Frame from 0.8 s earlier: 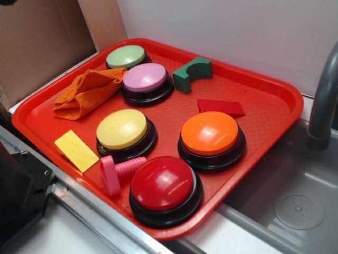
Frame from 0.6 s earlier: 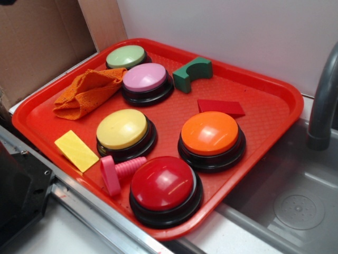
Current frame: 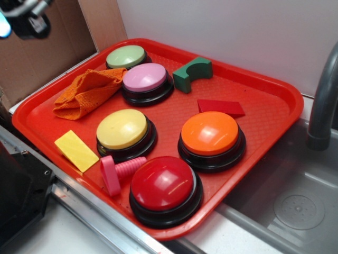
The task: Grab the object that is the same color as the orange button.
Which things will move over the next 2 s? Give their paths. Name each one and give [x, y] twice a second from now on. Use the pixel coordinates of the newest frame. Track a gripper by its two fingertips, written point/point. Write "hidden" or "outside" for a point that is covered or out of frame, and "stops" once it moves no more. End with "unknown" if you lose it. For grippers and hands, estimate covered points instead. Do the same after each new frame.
robot's right gripper: [15, 37]/[44, 37] [36, 80]/[71, 80] [64, 102]/[97, 102] [70, 105]/[102, 107] [77, 107]/[94, 108]

